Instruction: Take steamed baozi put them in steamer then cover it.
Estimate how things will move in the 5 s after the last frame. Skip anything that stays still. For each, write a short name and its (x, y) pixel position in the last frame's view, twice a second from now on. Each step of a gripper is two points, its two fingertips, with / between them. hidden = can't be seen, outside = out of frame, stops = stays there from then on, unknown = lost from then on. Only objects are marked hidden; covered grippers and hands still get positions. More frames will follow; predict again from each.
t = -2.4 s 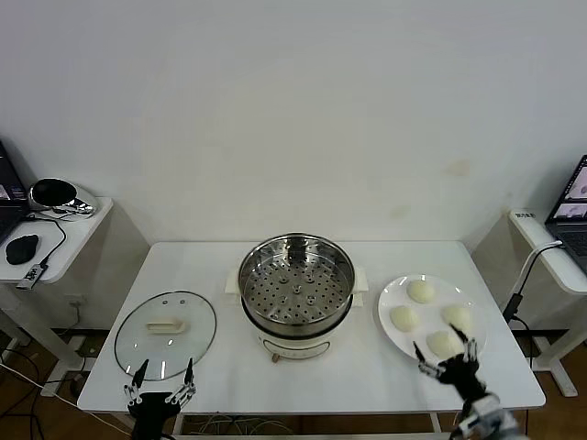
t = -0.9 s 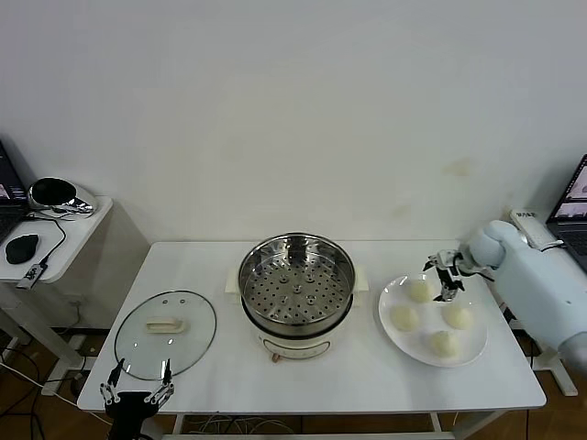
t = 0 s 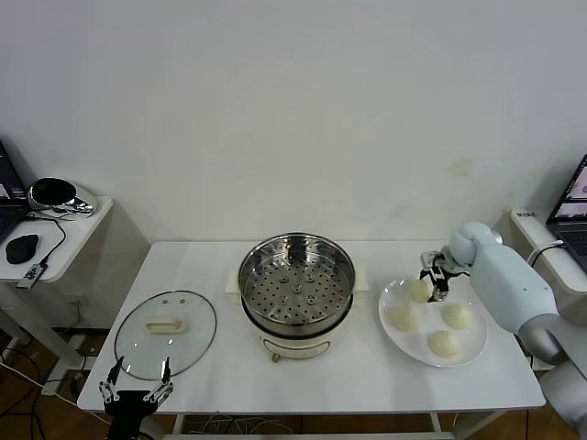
white baozi: (421, 291) (423, 292) (424, 261) (371, 215) (342, 233) (313, 251) (296, 263) stops
robot's left gripper: (122, 355)/(167, 356) (121, 355)/(167, 355) (123, 351)/(168, 352) (124, 344)/(169, 345) (115, 341)/(161, 341) (116, 341)/(161, 341) (115, 340)/(161, 340) (112, 337)/(158, 337) (113, 333)/(160, 334) (107, 337)/(154, 337) (100, 339)/(148, 339)
robot's right gripper: (423, 279)/(430, 302) (426, 285)/(432, 301) (422, 249)/(428, 267) (363, 205)/(372, 225) (303, 229)/(319, 244) (293, 251)/(311, 260) (283, 255)/(309, 264) (295, 223)/(323, 245) (382, 237)/(399, 269) (418, 283)/(431, 315) (410, 303)/(423, 334)

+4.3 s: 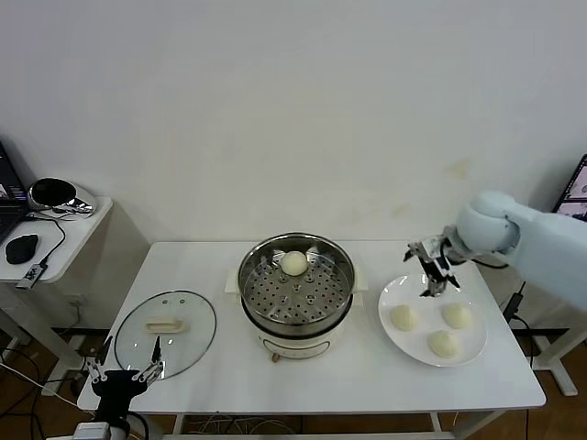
white baozi: (405, 318) (405, 318) (405, 318) (405, 316) (405, 303) (372, 256) (308, 255) (272, 276) (267, 285) stops
robot's left gripper: (110, 334)/(157, 334) (103, 339)/(151, 338) (97, 340)/(146, 339) (96, 339)/(145, 338) (96, 337)/(145, 337) (100, 333)/(148, 333) (95, 329)/(144, 328) (91, 329)/(141, 327) (92, 328)/(141, 326) (93, 325)/(143, 324) (95, 334)/(144, 333)
robot's right gripper: (408, 267)/(422, 300) (417, 300)/(430, 332) (401, 303)/(413, 333) (401, 306)/(410, 331) (405, 294)/(411, 314) (374, 234)/(380, 257) (299, 245)/(305, 270) (270, 269)/(274, 292) (267, 267)/(270, 297) (316, 239)/(325, 272) (408, 267)/(421, 300)

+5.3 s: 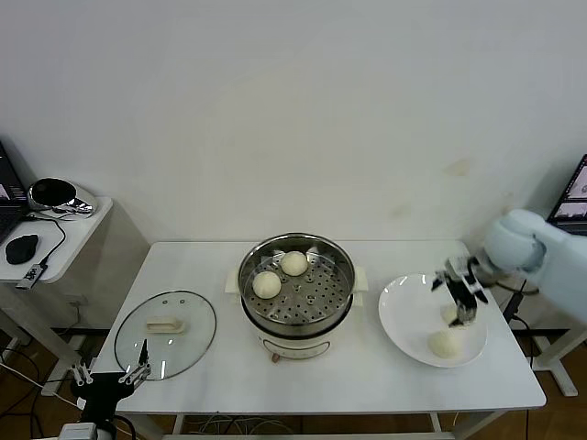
white baozi: (444, 344) (444, 344) (444, 344) (443, 336) (417, 287) (353, 254) (306, 275) (300, 297) (297, 309) stops
robot's left gripper: (95, 337)/(144, 336) (94, 342)/(143, 341) (91, 342)/(140, 341) (89, 342)/(139, 341) (88, 338)/(138, 337) (82, 334)/(133, 332) (75, 333)/(127, 330) (74, 334)/(126, 330) (73, 332)/(125, 328) (77, 325)/(129, 323) (86, 328)/(136, 327)
robot's right gripper: (434, 296)/(449, 330) (445, 325)/(460, 358) (440, 331)/(453, 362) (442, 334)/(449, 354) (422, 274)/(428, 293) (340, 238)/(351, 258) (285, 280)/(304, 295) (285, 303)/(308, 312) (286, 281)/(320, 297) (361, 240)/(381, 271) (432, 266)/(444, 298)

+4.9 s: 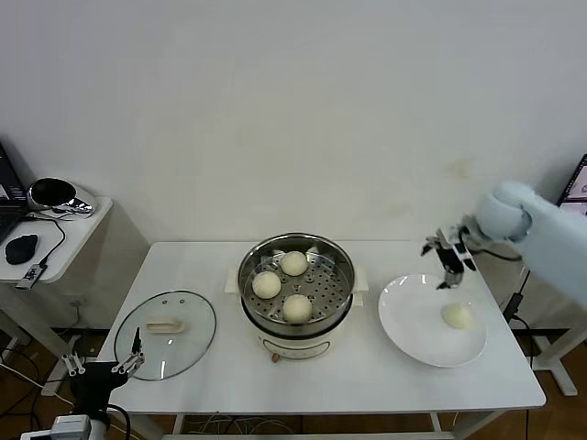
white baozi: (458, 316) (458, 316) (458, 316) (458, 316) (455, 312) (437, 258) (352, 249) (320, 268) (320, 281) stops
robot's left gripper: (85, 326)/(136, 325) (84, 334)/(135, 332) (82, 334)/(133, 332) (83, 333)/(134, 332) (81, 333)/(133, 332) (88, 331)/(139, 330) (91, 329)/(141, 328) (90, 329)/(140, 327) (92, 329)/(142, 327) (92, 328)/(142, 327) (97, 331)/(146, 329)
robot's right gripper: (424, 259)/(437, 291) (450, 289)/(460, 319) (457, 300)/(464, 329) (460, 304)/(465, 329) (460, 304)/(464, 321) (438, 251)/(442, 270) (352, 235)/(354, 257) (322, 263)/(323, 284) (328, 275)/(329, 297) (326, 252)/(324, 285) (327, 226)/(316, 260)

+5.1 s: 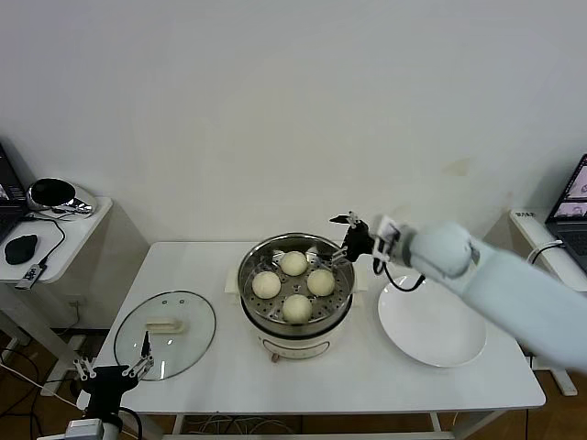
glass lid with cream handle: (165, 335) (165, 335) (165, 335) (165, 335) (165, 335) (164, 335) (160, 334) (157, 328) (156, 303) (183, 281) (247, 271)
robot's left gripper: (96, 331)/(145, 329) (83, 329)/(133, 331) (105, 324)/(131, 342) (136, 313)/(147, 334) (153, 304)/(160, 324) (159, 297)/(165, 316) (161, 301)/(163, 307) (151, 299)/(152, 301) (114, 273)/(116, 275) (167, 242)/(169, 245) (239, 231)/(240, 233)
robot's right gripper: (329, 222)/(315, 255) (378, 222)/(346, 244) (483, 287)/(442, 291) (533, 324)/(486, 321) (545, 336)/(497, 332) (547, 345)/(499, 340) (541, 346)/(494, 341) (532, 342)/(486, 339) (512, 337)/(467, 337) (491, 333)/(448, 333) (485, 332)/(442, 333)

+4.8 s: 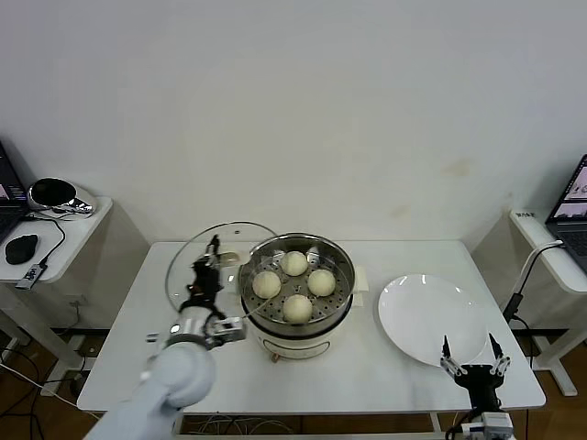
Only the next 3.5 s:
glass lid with cream handle: (225, 271) (280, 270) (295, 278) stops
robot's left gripper: (212, 234)/(213, 237) (273, 229)/(273, 232) (291, 237)/(292, 240) (296, 241)/(296, 243) (298, 244)/(298, 246) (296, 238)/(300, 253) (265, 258)/(285, 286) (178, 312)/(222, 325)
robot's right gripper: (486, 331)/(444, 332) (483, 334)/(441, 336) (481, 335)/(439, 337) (478, 335)/(436, 338) (477, 335)/(436, 338) (474, 335)/(433, 338) (470, 339)/(429, 343) (446, 338)/(407, 346)

